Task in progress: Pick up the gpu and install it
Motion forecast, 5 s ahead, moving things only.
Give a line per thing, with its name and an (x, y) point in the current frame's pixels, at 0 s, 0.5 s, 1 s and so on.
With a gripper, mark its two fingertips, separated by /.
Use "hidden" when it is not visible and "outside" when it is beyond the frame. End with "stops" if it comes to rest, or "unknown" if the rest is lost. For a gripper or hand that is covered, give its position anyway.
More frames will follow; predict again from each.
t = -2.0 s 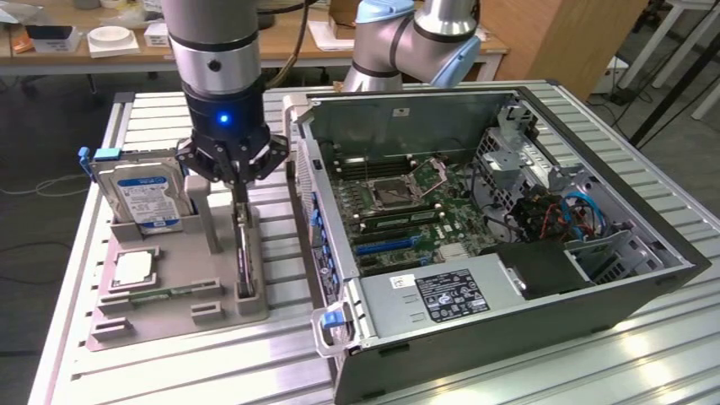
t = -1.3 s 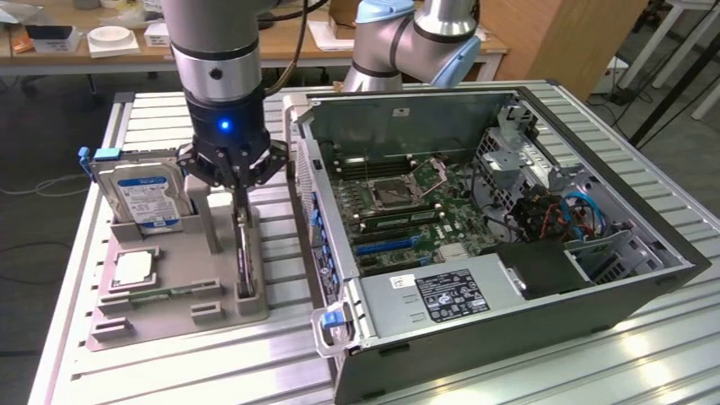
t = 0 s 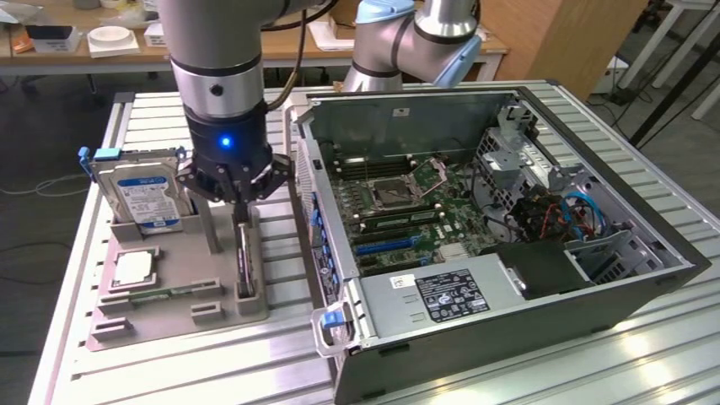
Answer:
gripper: (242, 215)/(242, 215) (243, 225)/(243, 225) (244, 233)/(243, 233) (244, 233)/(243, 233) (252, 233)/(235, 234) (256, 232)/(230, 234) (257, 234)/(230, 236) (253, 236)/(226, 238) (253, 240)/(227, 242) (254, 244)/(228, 246) (254, 246)/(229, 248)

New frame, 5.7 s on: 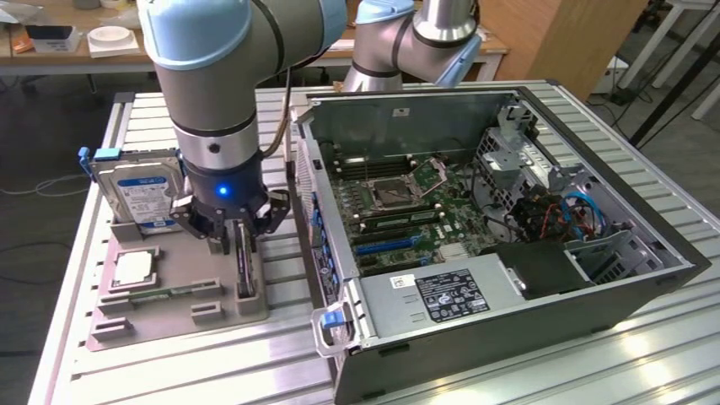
graphics card: (244, 245) (244, 245) (244, 245) (244, 245) (244, 245) (244, 245) (244, 245) (243, 245) (243, 245) (241, 238) (239, 230)
gripper: (251, 246)/(227, 248) (252, 246)/(227, 248) (254, 246)/(230, 248) (253, 246)/(229, 248) (253, 246)/(229, 248) (250, 247)/(232, 248) (247, 247)/(235, 248) (247, 247)/(235, 248) (247, 247)/(235, 248) (246, 240)/(233, 241) (245, 230)/(231, 231)

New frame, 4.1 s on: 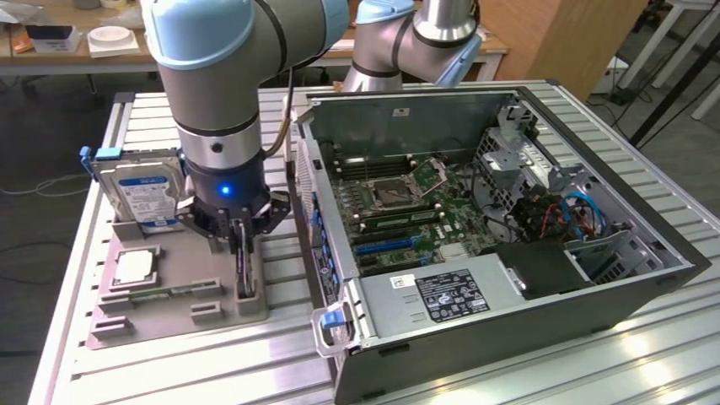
graphics card: (243, 245) (241, 237) (238, 228) (236, 219) (234, 206) (231, 193) (229, 180) (227, 167) (230, 162) (242, 158) (263, 155)
gripper: (247, 247)/(235, 248) (246, 238)/(233, 239) (244, 228)/(231, 229) (242, 217)/(228, 218) (240, 201)/(225, 202) (238, 187)/(222, 188) (235, 173)/(219, 173) (232, 157)/(216, 158) (232, 153)/(215, 153) (250, 152)/(233, 152) (271, 150)/(255, 150)

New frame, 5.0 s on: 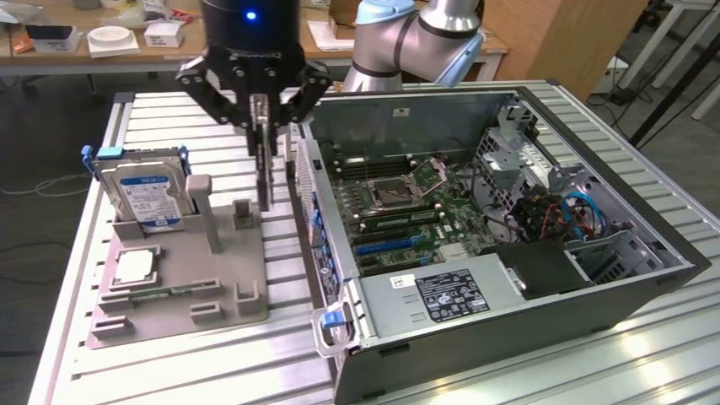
graphics card: (263, 155) (285, 152) (306, 150) (325, 148) (345, 146) (364, 144) (381, 142) (397, 141) (406, 140) (414, 139) (421, 138)
gripper: (271, 150)/(255, 150) (292, 148)/(277, 148) (310, 145)/(295, 145) (326, 141)/(311, 141) (345, 140)/(331, 140) (364, 138)/(350, 139) (383, 137)/(369, 137) (401, 136)/(388, 136) (418, 135)/(405, 135) (435, 133)/(422, 134) (437, 133)/(425, 133)

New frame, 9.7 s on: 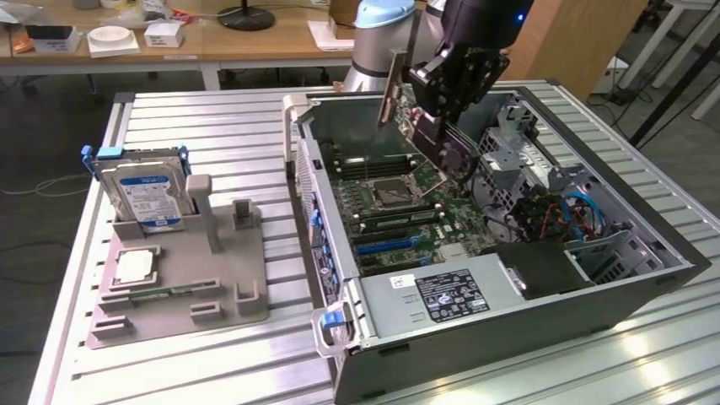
gripper: (440, 133)/(430, 137) (441, 133)/(432, 137) (441, 133)/(433, 138) (442, 134)/(435, 138) (443, 134)/(437, 139) (444, 134)/(439, 139) (446, 134)/(441, 140) (448, 133)/(444, 140) (450, 133)/(446, 140) stops

